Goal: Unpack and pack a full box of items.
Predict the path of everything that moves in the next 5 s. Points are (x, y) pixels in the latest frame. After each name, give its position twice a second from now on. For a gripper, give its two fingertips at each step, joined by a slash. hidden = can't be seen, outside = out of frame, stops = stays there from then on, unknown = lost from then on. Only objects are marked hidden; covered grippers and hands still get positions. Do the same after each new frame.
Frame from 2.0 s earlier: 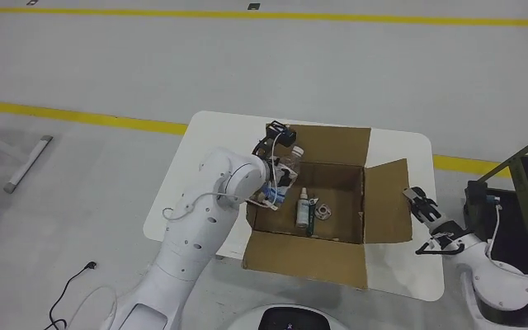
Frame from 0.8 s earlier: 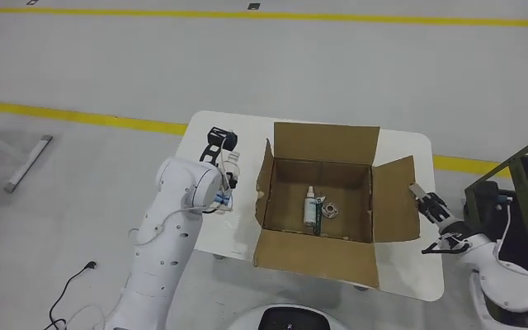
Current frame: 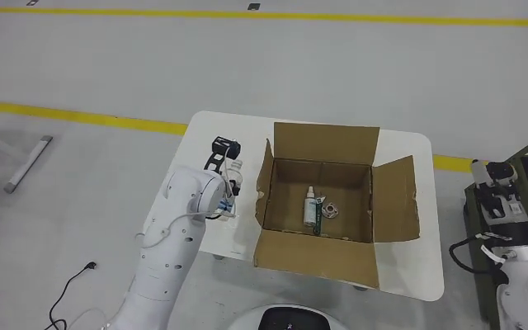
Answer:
clear water bottle with blue label: (229, 191) (224, 205) (225, 215) (225, 222) (223, 225) stops
left gripper: (220, 184)/(239, 189) (214, 200)/(233, 204) (216, 210)/(235, 214) (214, 212)/(236, 215) (208, 201)/(237, 204) (205, 197)/(238, 199) stops
right gripper: (475, 163)/(493, 167) (481, 168)/(477, 175) (477, 167)/(472, 174) (462, 167)/(458, 176) (433, 172)/(430, 181) (403, 180)/(403, 185) (372, 191)/(375, 187) (342, 202)/(348, 190) (326, 208)/(339, 194) (310, 202)/(332, 196) (304, 199)/(327, 197)

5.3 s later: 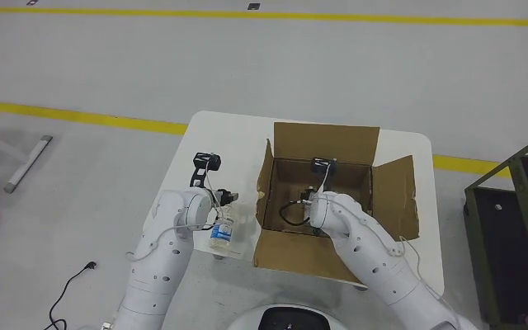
white spray bottle: (310, 207) hidden hidden hidden hidden hidden hidden (379, 152) (453, 179) (444, 221) (416, 241)
right gripper: (302, 197)/(325, 198) (298, 202)/(321, 203) (299, 203)/(319, 204) (300, 204)/(318, 206) (301, 205)/(316, 207) (307, 186)/(322, 187) (313, 166)/(328, 167) (373, 145)/(388, 149) (446, 171)/(460, 177) (437, 219)/(451, 220) (408, 242)/(423, 239)

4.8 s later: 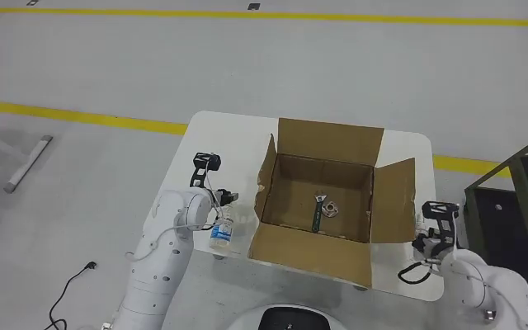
white spray bottle: (421, 238) (410, 244) (399, 249) (398, 254) (398, 254) hidden hidden (398, 254) stops
right gripper: (414, 241)/(427, 238) (402, 243)/(419, 241) (389, 246)/(411, 245) (418, 224)/(443, 224) (429, 167)/(460, 168) (347, 186)/(372, 183) (319, 201)/(346, 200) (318, 200)/(346, 195) (316, 203)/(343, 199) (316, 206)/(341, 203) (317, 207)/(341, 205)

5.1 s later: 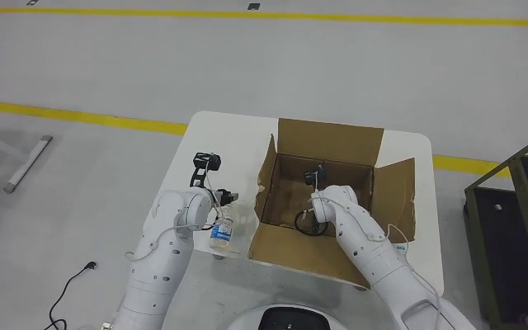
round metal flange: hidden hidden hidden hidden hidden hidden hidden hidden hidden (333, 181) (361, 177)
green-handled adjustable wrench: (318, 214) (315, 214) (307, 212) stops
right gripper: (317, 208)/(341, 205) (316, 208)/(340, 205) (314, 206)/(337, 205) (313, 203)/(339, 201) (313, 204)/(339, 202) (314, 207)/(338, 205) (316, 207)/(336, 206) (318, 207)/(333, 206) (322, 198)/(334, 196) (327, 183)/(339, 181) (355, 179)/(367, 176)

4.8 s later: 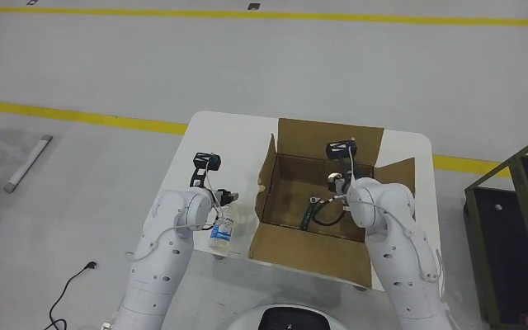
round metal flange: (336, 181) (398, 170) (440, 183) (439, 228) (421, 250) (416, 255) (415, 257) (416, 257) hidden hidden (416, 257)
right gripper: (330, 183)/(342, 181) (392, 173)/(405, 168) (434, 185)/(447, 180) (433, 229)/(445, 226) (416, 250)/(428, 250) (409, 253)/(427, 255) (425, 236)/(447, 238) (421, 195)/(436, 186) (368, 186)/(384, 180) (327, 199)/(349, 200) (312, 205)/(334, 209)

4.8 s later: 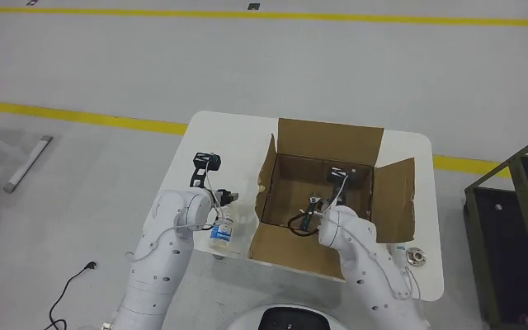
right gripper: (314, 205)/(337, 208) (307, 206)/(330, 210) (301, 207)/(324, 213) (297, 208)/(320, 214) (297, 208)/(319, 214) (297, 203)/(319, 208) (303, 201)/(327, 206) (301, 197)/(326, 202) (295, 204)/(319, 209) (296, 207)/(318, 212) (298, 209)/(316, 213)

